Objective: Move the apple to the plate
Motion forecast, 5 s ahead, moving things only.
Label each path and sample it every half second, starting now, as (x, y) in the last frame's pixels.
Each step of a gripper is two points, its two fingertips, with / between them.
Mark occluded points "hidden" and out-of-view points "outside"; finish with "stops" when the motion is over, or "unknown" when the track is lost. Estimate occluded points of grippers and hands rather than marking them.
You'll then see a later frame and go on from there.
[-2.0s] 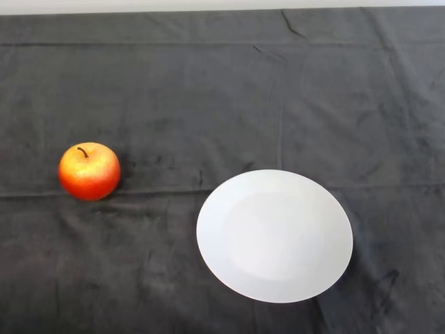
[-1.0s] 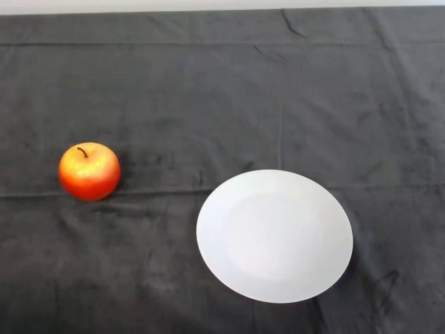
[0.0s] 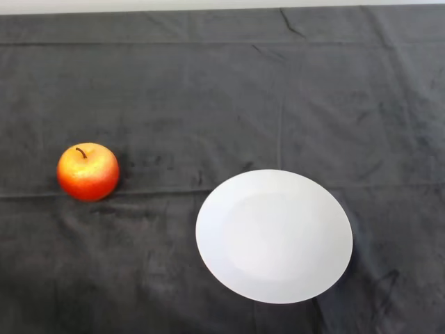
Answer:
red-yellow apple: (89, 171) (89, 171) (89, 171) (89, 171) (89, 171) (106, 172) (113, 173) (115, 177) (113, 170) (145, 140) (212, 152)
black three-fingered robot gripper: outside outside (12, 125)/(0, 90) (76, 147)/(0, 78) (110, 175)/(20, 78) (131, 214)/(67, 106) (143, 224)/(89, 120) (134, 203)/(120, 141) (133, 197)/(118, 134) (169, 172)/(148, 99) (229, 187)/(224, 110)

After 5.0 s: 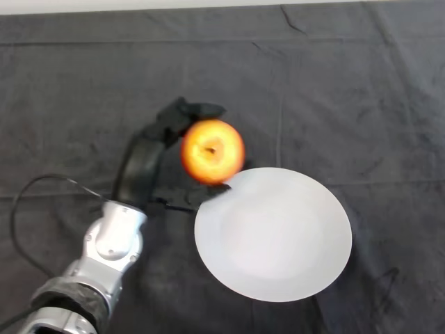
red-yellow apple: (212, 152) (270, 198) (282, 223) (324, 225) (264, 207) (273, 212) (240, 202) (251, 209) (256, 211) (259, 190) (261, 208)
black three-fingered robot gripper: (229, 187)/(224, 110) (276, 239)/(296, 162) (282, 264)/(313, 191) (282, 251)/(302, 153) (280, 248)/(300, 137) (236, 228)/(249, 118) (202, 212)/(183, 72) (157, 174)/(90, 35) (92, 157)/(0, 45) (10, 170)/(0, 87) outside

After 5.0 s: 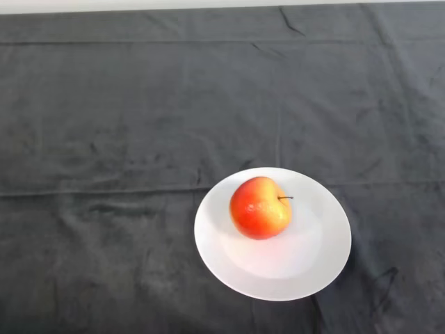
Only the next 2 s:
red-yellow apple: (261, 208) (264, 200) (257, 196) (259, 204) (261, 204)

